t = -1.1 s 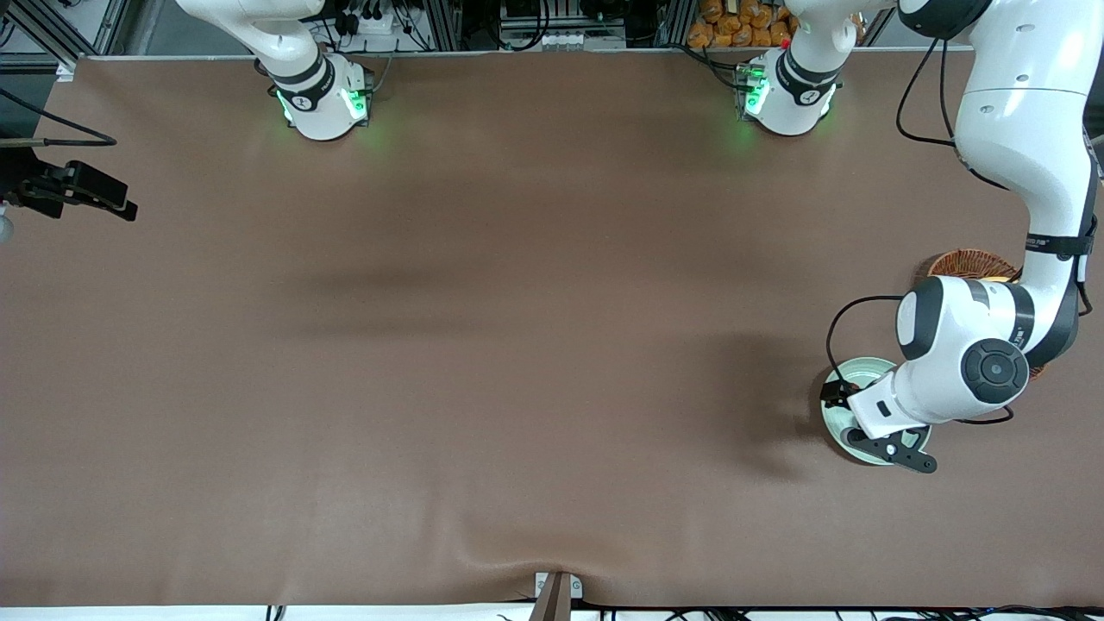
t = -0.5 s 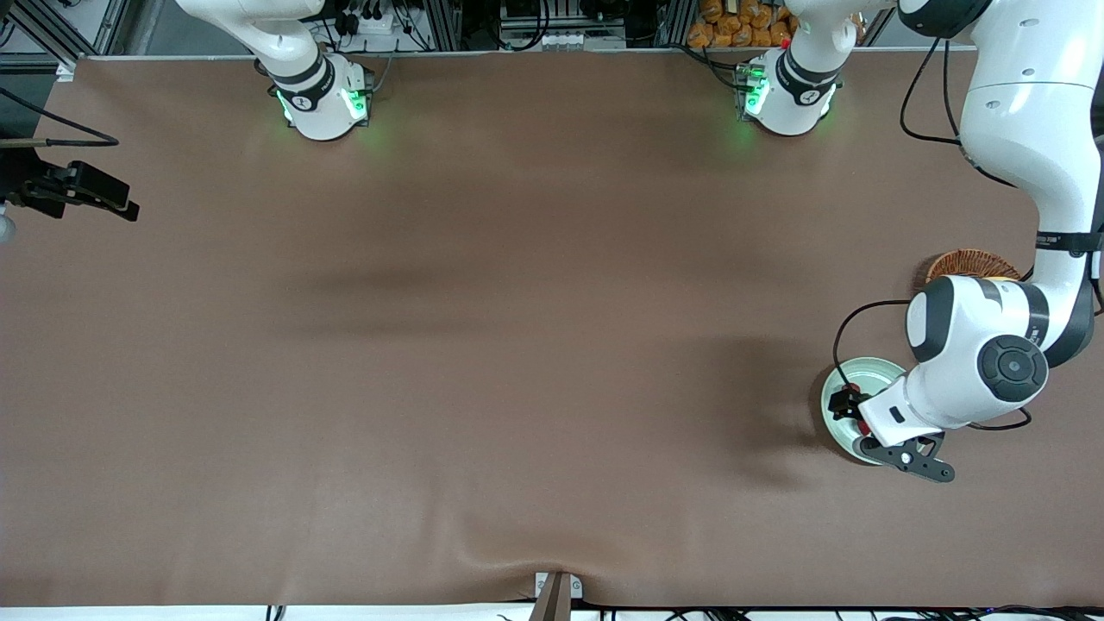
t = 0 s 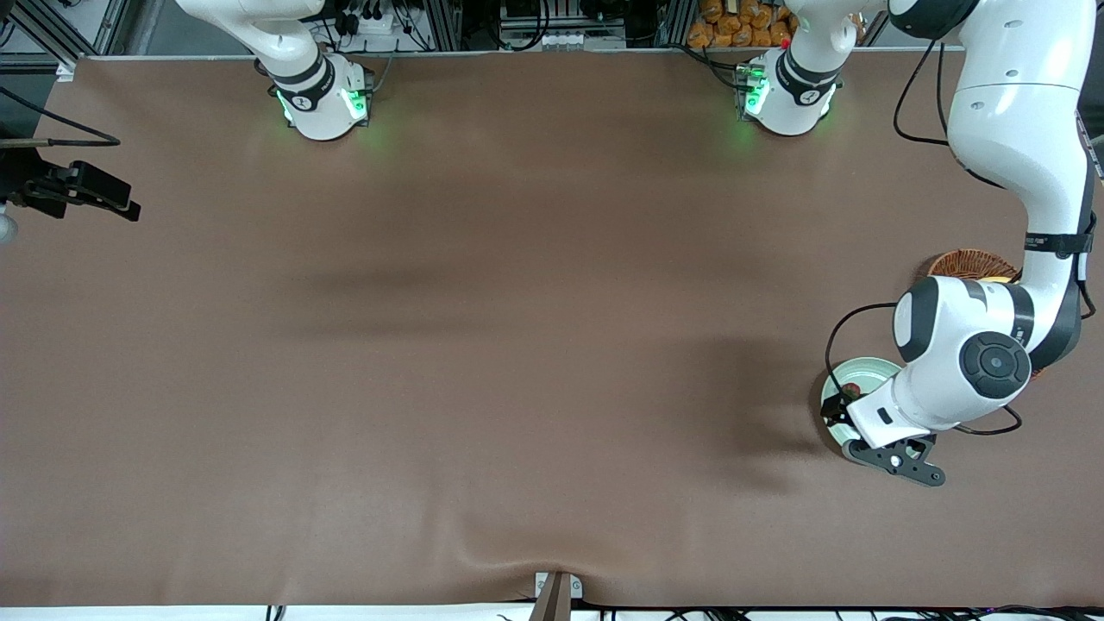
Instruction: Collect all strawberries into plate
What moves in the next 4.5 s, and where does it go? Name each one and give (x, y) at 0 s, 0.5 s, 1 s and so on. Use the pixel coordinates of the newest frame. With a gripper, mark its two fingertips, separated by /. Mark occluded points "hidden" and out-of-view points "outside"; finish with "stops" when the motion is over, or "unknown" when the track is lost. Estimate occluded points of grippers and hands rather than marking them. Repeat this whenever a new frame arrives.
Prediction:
robot's left gripper: (832, 423)/(886, 442) (847, 437)/(905, 455) (872, 415)/(937, 427) (922, 293)/(997, 299) (924, 232)/(997, 236) (939, 248)/(1013, 251) (984, 253)/(1060, 250) (961, 254)/(1035, 250) stops

